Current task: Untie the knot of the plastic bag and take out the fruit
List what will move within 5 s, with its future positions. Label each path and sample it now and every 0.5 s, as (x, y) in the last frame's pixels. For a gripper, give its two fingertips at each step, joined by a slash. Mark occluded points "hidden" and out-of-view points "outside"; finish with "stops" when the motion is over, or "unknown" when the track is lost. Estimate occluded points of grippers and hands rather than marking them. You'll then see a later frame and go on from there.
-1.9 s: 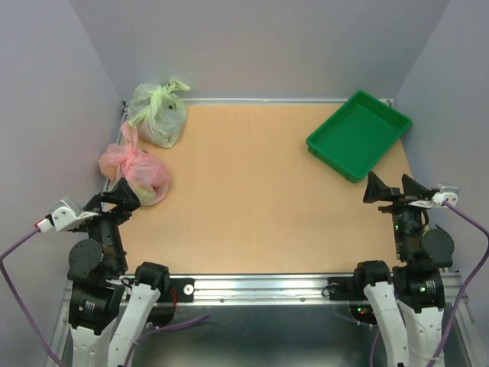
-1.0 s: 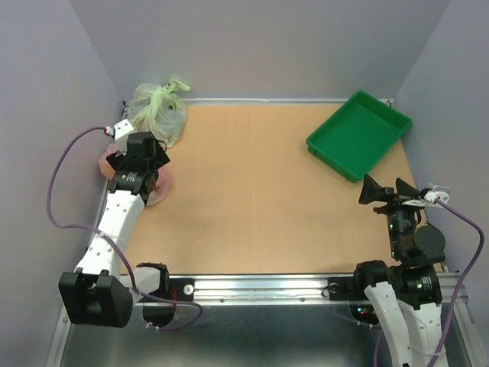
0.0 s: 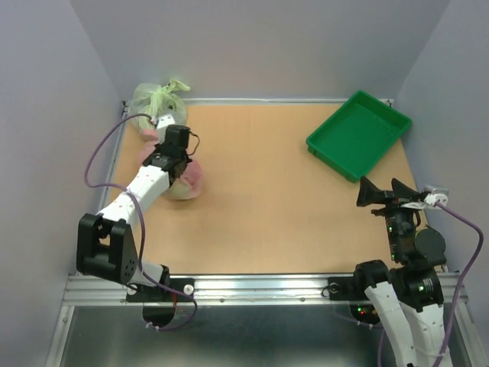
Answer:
pink plastic bag: (173, 170) (247, 207) (261, 217) (260, 221) (260, 223) (259, 223) (264, 192) (252, 191) (248, 193) (247, 195) (245, 196)
robot's left gripper: (176, 158)/(176, 158) (248, 198)/(248, 198) (233, 200)/(253, 207) (237, 216)/(251, 220) (235, 219)/(247, 220) (240, 219)/(240, 219) (221, 205)/(221, 205) (211, 189)/(212, 188) (210, 189)/(210, 189) (209, 192)/(210, 192) (204, 192)/(204, 192)
robot's right gripper: (362, 174)/(391, 176) (313, 169)/(335, 168) (275, 200)/(294, 192) (261, 214)/(278, 200) (256, 207)/(274, 193) (256, 199)/(259, 197) (307, 162)/(307, 162) (269, 179)/(290, 166) (251, 185)/(265, 166) (245, 178)/(255, 157) (252, 167)/(252, 167)

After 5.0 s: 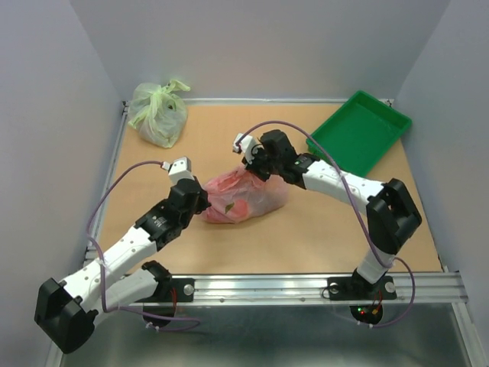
pink plastic bag: (245, 196) (246, 198) (251, 200) (251, 200) (250, 199) (248, 198) (241, 189) (237, 179) (233, 187) (231, 190) (228, 202)
robot's left gripper: (204, 192)/(204, 192) (199, 193)/(210, 189) (219, 163)/(239, 173) (243, 179)/(243, 179) (232, 179)/(232, 179) (229, 177)/(229, 177) (208, 166)/(208, 166) (187, 157)/(187, 157) (179, 175)/(179, 175) (178, 175)/(178, 175) (175, 178)/(181, 177)
robot's right gripper: (252, 167)/(252, 167) (263, 180)/(263, 180) (266, 179)/(266, 179) (265, 182)/(269, 176) (258, 179)/(272, 159) (253, 178)/(257, 169) (260, 164)/(260, 164) (285, 156)/(285, 156) (277, 175)/(300, 163) (238, 166)/(256, 149) (248, 235)/(261, 213)

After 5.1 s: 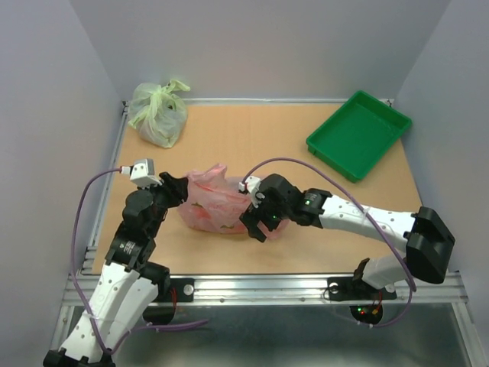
pink plastic bag: (228, 205) (225, 195) (231, 193) (231, 190) (234, 193) (236, 193) (238, 191) (240, 189) (234, 193) (238, 197) (241, 194)
robot's left gripper: (173, 181)/(186, 177) (170, 179)/(189, 174) (181, 189)/(200, 183) (191, 195)/(207, 188) (196, 200)/(209, 193) (205, 188)/(205, 188) (199, 185)/(199, 185) (197, 182)/(197, 182) (196, 191)/(196, 191) (194, 190)/(201, 187) (211, 194)/(225, 190)
robot's right gripper: (249, 235)/(262, 214) (234, 204)/(253, 185) (232, 185)/(251, 166) (223, 170)/(240, 154) (219, 181)/(227, 172) (226, 188)/(226, 188) (262, 148)/(262, 148) (267, 136)/(284, 132) (247, 203)/(258, 194) (266, 226)/(279, 219) (249, 200)/(266, 190)

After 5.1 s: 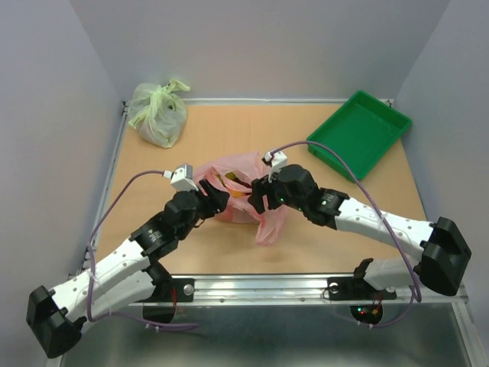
pink plastic bag: (241, 193) (242, 199) (244, 198) (246, 193) (248, 189) (248, 188) (248, 188) (248, 187) (246, 182) (246, 186) (248, 187)
robot's left gripper: (213, 197)/(227, 192) (218, 202)/(230, 196) (218, 209)/(218, 209) (215, 215)/(215, 215) (221, 208)/(221, 208) (222, 213)/(222, 213) stops
robot's right gripper: (249, 197)/(266, 187) (249, 210)/(266, 198) (273, 187)/(275, 186) (273, 171)/(287, 167) (233, 205)/(242, 195) (225, 188)/(235, 180) (230, 198)/(245, 184) (234, 191)/(250, 176) (223, 169)/(242, 156) (237, 193)/(256, 177) (243, 178)/(263, 162)

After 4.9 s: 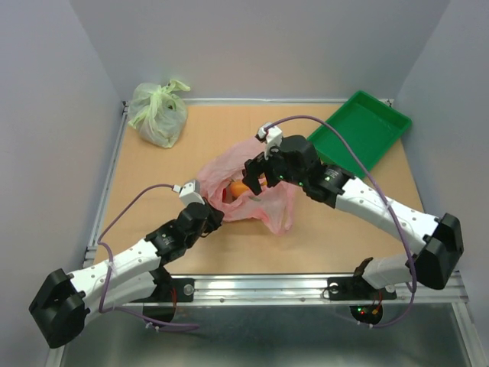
orange peach: (240, 189) (239, 190) (237, 190) (235, 192) (235, 193) hidden hidden (358, 144) (356, 148) (363, 149) (363, 148)
robot's left gripper: (221, 212)/(221, 212) (221, 212)/(221, 212) (221, 212)/(221, 212) (222, 213)/(222, 213) (221, 213)/(221, 213) (216, 200)/(216, 200) (212, 197)/(212, 197) (214, 199)/(214, 199) (216, 200)/(216, 200) (216, 201)/(216, 201) (217, 205)/(217, 205)
robot's right gripper: (242, 180)/(262, 163) (249, 193)/(257, 188) (236, 199)/(247, 192) (228, 193)/(247, 179) (228, 195)/(242, 184) (241, 200)/(254, 185) (277, 138)/(298, 130) (349, 140)/(369, 148) (343, 129)/(366, 138) (252, 164)/(272, 155) (244, 200)/(255, 194)

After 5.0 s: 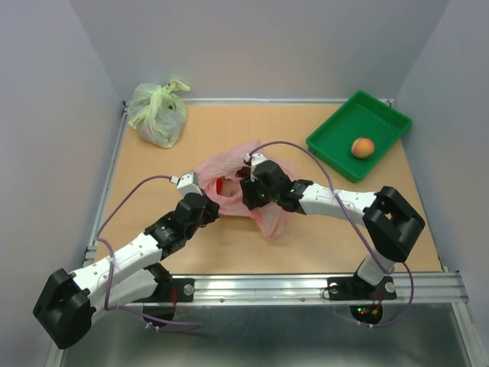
robot's left gripper: (217, 205)/(217, 205) (216, 207)/(224, 205) (212, 170)/(233, 172) (231, 167)/(250, 177) (208, 153)/(209, 153) (218, 160)/(219, 160) (216, 165)/(217, 165) stops
robot's right gripper: (244, 200)/(255, 194) (270, 217)/(278, 214) (270, 211)/(279, 208) (271, 212)/(280, 209) (280, 219)/(289, 217) (258, 202)/(273, 193) (240, 190)/(255, 179) (242, 185)/(260, 170) (240, 177)/(257, 160) (237, 181)/(252, 164) (235, 179)/(251, 164)

